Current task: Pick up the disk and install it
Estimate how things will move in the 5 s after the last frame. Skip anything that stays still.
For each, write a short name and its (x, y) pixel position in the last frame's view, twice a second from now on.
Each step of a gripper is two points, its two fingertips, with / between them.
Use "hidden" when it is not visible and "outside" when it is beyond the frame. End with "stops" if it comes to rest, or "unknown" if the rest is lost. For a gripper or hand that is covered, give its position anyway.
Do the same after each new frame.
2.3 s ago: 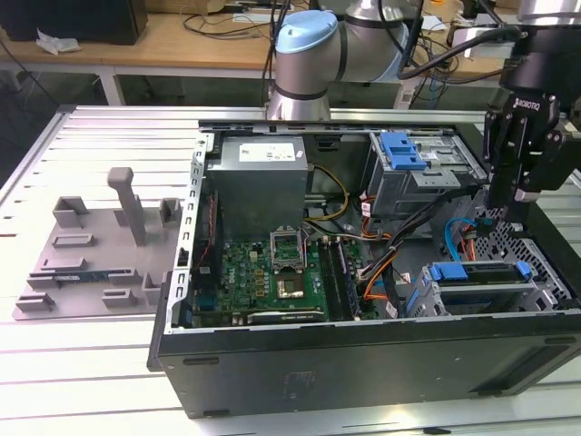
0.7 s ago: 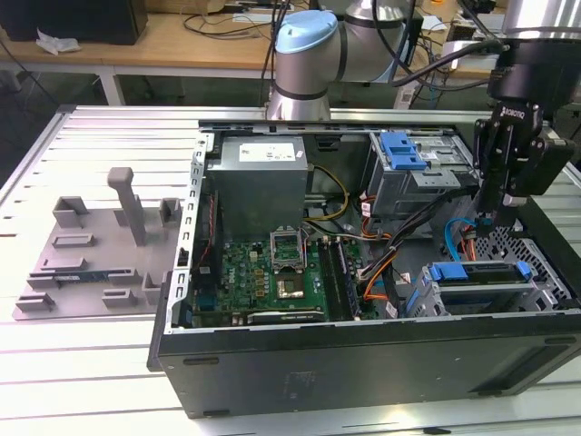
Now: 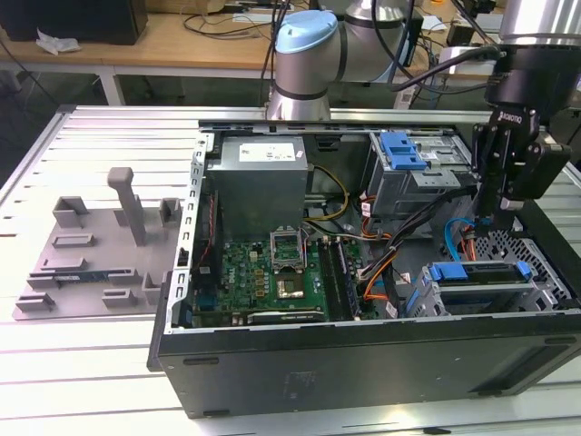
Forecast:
black power cable connector: (486, 228) (486, 228) (486, 228) (486, 228) (486, 228) (486, 228) (487, 228) (489, 228) (491, 230) (493, 236) (494, 241)
gripper: (486, 215)/(501, 227) (486, 217)/(499, 227) (488, 219)/(496, 226) (487, 221)/(495, 228) (488, 222)/(494, 227) (489, 223)/(492, 226) (491, 221)/(493, 223) (494, 224)/(497, 226) (494, 227)/(497, 230) (497, 233)/(500, 236) (501, 240)/(504, 244)

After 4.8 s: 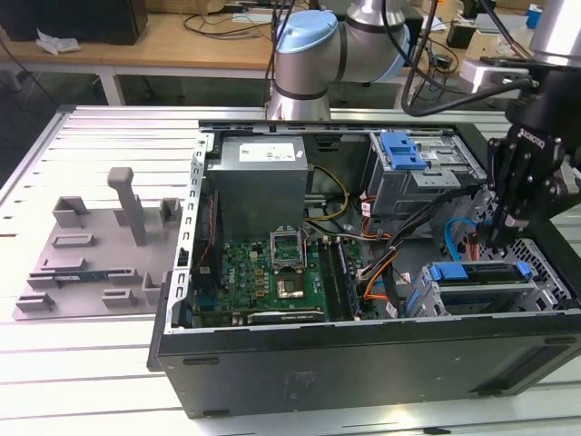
black power cable connector: (494, 240) (495, 243) (497, 246) (498, 246) (500, 246) (501, 246) (501, 246) (503, 249) stops
gripper: (500, 237)/(503, 241) (502, 243)/(505, 247) (501, 242)/(504, 246) (506, 245)/(509, 250) (507, 243)/(509, 248) (507, 243)/(509, 248) (507, 244)/(510, 248) (509, 246)/(511, 251) stops

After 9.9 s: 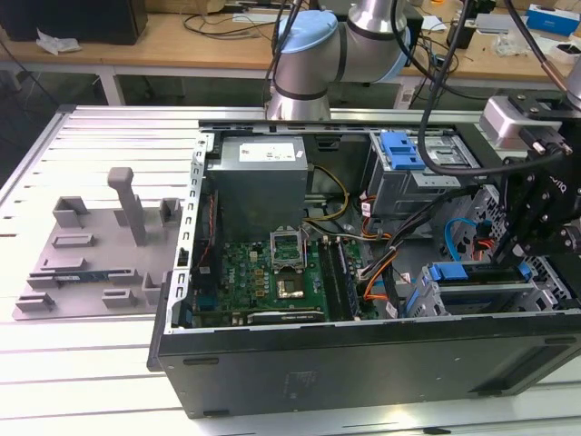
gripper: (505, 257)/(508, 262) (504, 258)/(507, 263) (503, 261)/(505, 265) (500, 260)/(505, 269) (508, 245)/(517, 260) (510, 243)/(518, 257) (510, 243)/(518, 257) (510, 243)/(518, 257) (509, 241)/(517, 255) (512, 219)/(522, 231) (505, 211)/(516, 223)

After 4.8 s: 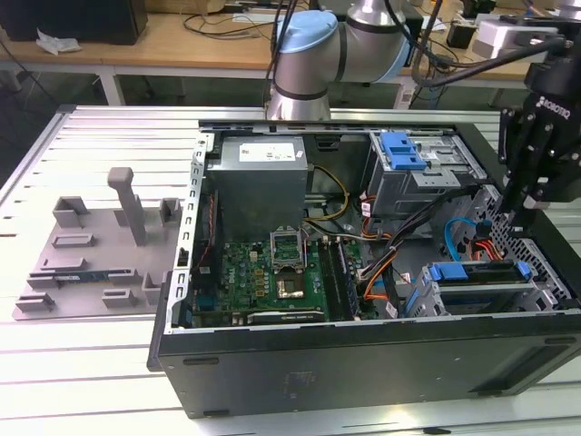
gripper: (512, 212)/(523, 223) (505, 211)/(515, 223) (500, 210)/(511, 221) (495, 211)/(505, 222) (487, 217)/(496, 227) (484, 216)/(494, 226) (483, 220)/(493, 230) (482, 222)/(492, 232) (484, 226)/(489, 232) stops

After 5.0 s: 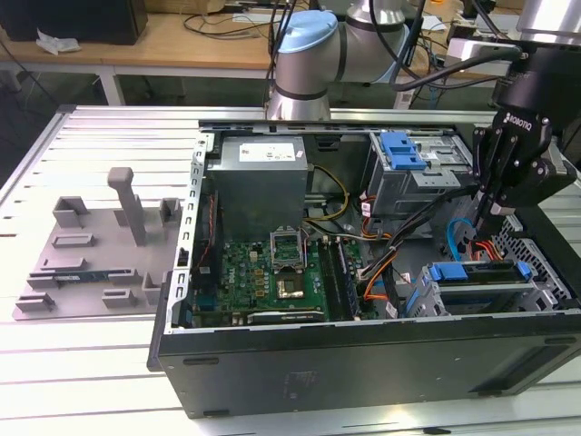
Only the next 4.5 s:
blue SATA cable connector: (482, 231) (481, 230) (479, 228) (478, 226) (479, 229) (480, 233) (481, 237) (482, 241) (483, 243) (484, 246)
gripper: (484, 227)/(487, 230) (483, 226)/(486, 229) (481, 225)/(483, 228) (480, 222)/(482, 225) (482, 224)/(485, 228) (485, 230)/(487, 234) (487, 234)/(490, 239) (486, 238)/(488, 242) (486, 241)/(489, 245) (488, 243)/(490, 248)

